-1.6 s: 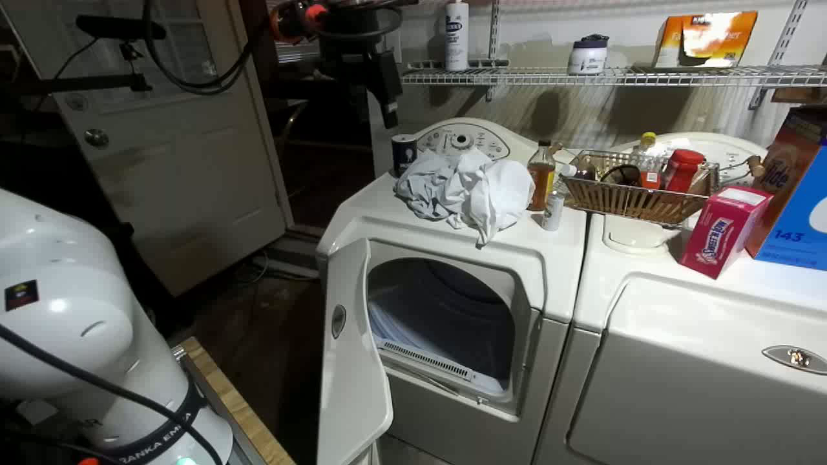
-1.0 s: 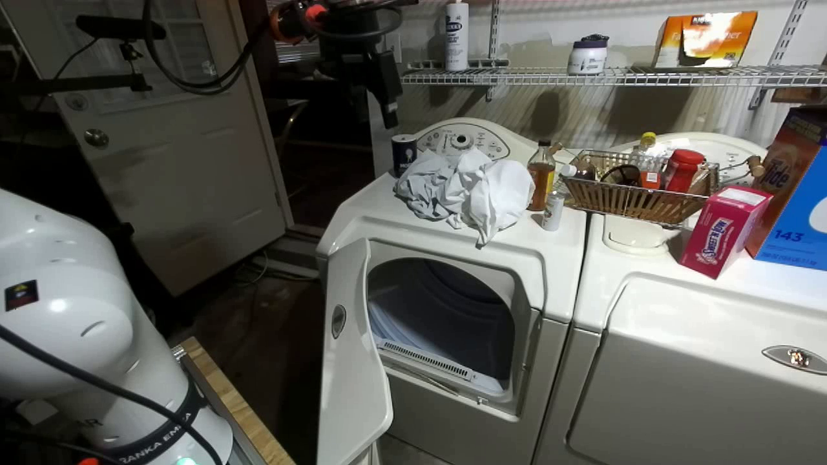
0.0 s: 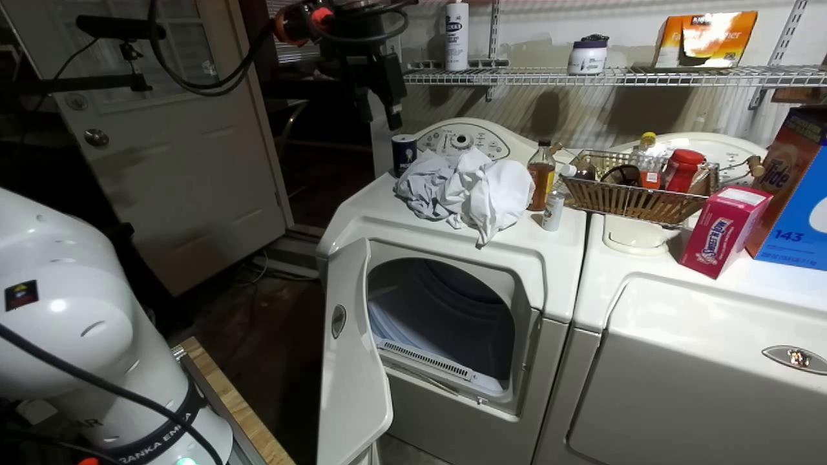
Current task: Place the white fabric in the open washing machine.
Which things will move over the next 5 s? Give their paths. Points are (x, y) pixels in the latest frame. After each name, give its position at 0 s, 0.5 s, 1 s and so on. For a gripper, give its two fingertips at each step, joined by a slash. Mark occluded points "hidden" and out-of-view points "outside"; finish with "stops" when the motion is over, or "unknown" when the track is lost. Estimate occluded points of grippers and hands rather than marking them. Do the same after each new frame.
white fabric: (498, 196) (498, 196) (498, 196) (498, 196) (498, 196) (498, 197) (498, 197) (497, 200) (494, 202) (485, 203) (475, 199)
gripper: (398, 128)/(372, 123) (435, 143)/(406, 137) (457, 161)/(428, 155) (478, 167)/(449, 161) (480, 166)/(452, 161) (486, 176)/(456, 172) (496, 191)/(465, 189) (499, 196)/(468, 198) (495, 205)/(465, 205) (478, 211)/(462, 209) (464, 203)/(461, 203)

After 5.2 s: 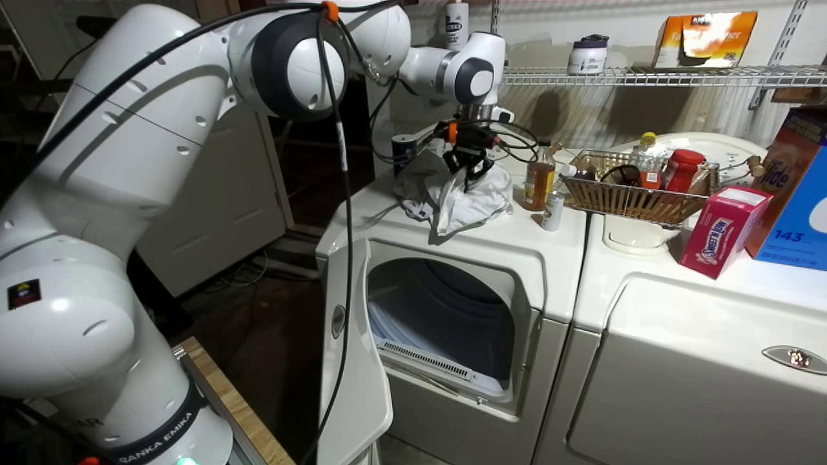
white fabric: (472, 196) (459, 180) (446, 173) (462, 188) (477, 202) (484, 212) stops
gripper: (466, 192)/(464, 191) (452, 168)/(449, 167) (442, 154)/(440, 152) (443, 150)/(441, 148) (479, 183)/(477, 181) (483, 196)/(481, 195) (485, 189)/(477, 186) (477, 189)/(453, 185) (476, 198)/(446, 198) (472, 204)/(441, 206) (480, 211)/(449, 216)

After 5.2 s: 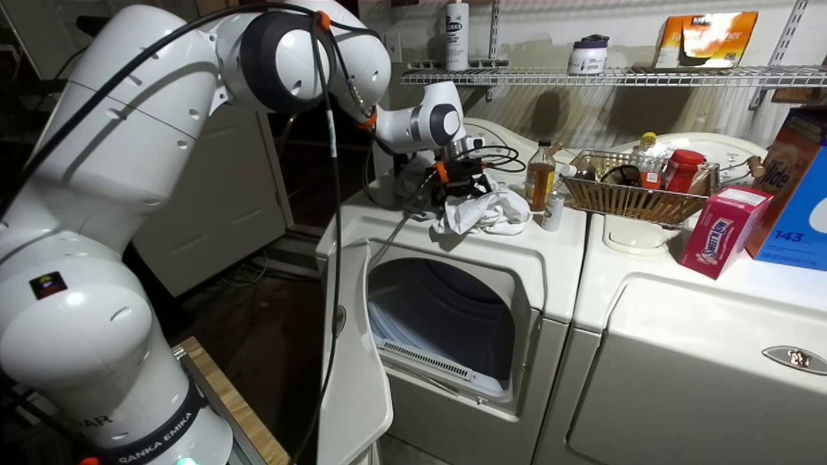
white fabric: (487, 209) (497, 212) (495, 211) (474, 207) (454, 192) (442, 203) (437, 240) (433, 278) (430, 298) (427, 340) (434, 363)
gripper: (483, 213)/(452, 218) (490, 217)/(469, 221) (483, 219)/(475, 219) (465, 210)/(465, 210) (453, 183)/(453, 183) (442, 198)/(442, 198) (427, 245)/(427, 245) (433, 273)/(433, 273) (436, 287)/(436, 287) (424, 342)/(424, 342) (433, 357)/(433, 357)

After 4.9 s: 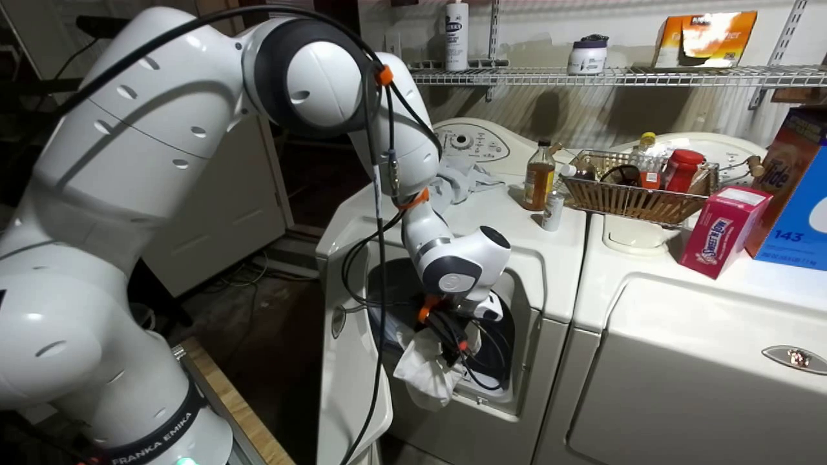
white fabric: (433, 363) (436, 363) (441, 363) (445, 355) (451, 350) (448, 349) (436, 339) (430, 337) (428, 338) (425, 340) hidden
gripper: (432, 358)/(432, 358) (436, 360)/(436, 360) (441, 359)/(441, 359) (449, 345)/(449, 345) (456, 336)/(456, 336) (451, 337)/(451, 337) (451, 323)/(451, 323) (439, 321)/(439, 321) (437, 321)/(437, 321) (439, 320)/(434, 315) (443, 321)/(426, 308)

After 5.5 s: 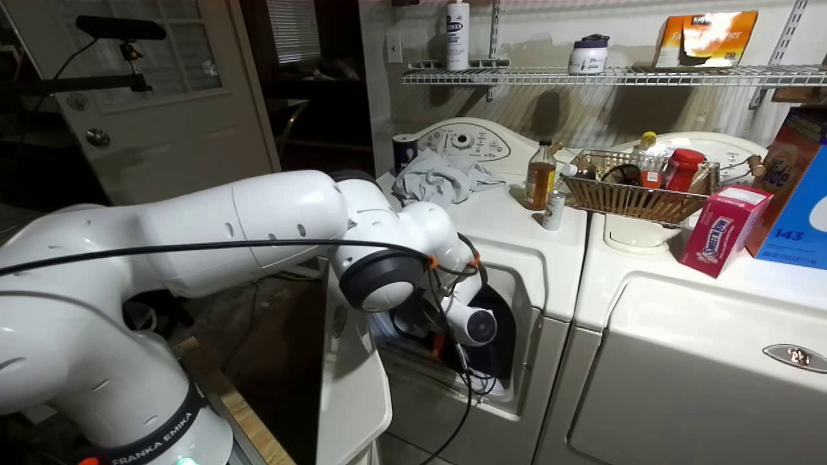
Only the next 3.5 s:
gripper: (457, 336)/(436, 319) (473, 352)/(450, 333) (454, 351)/(432, 332) (443, 348)/(420, 329) (444, 362)/(418, 341) (468, 335)/(436, 319) (474, 278)/(442, 259) (448, 196)/(418, 179)

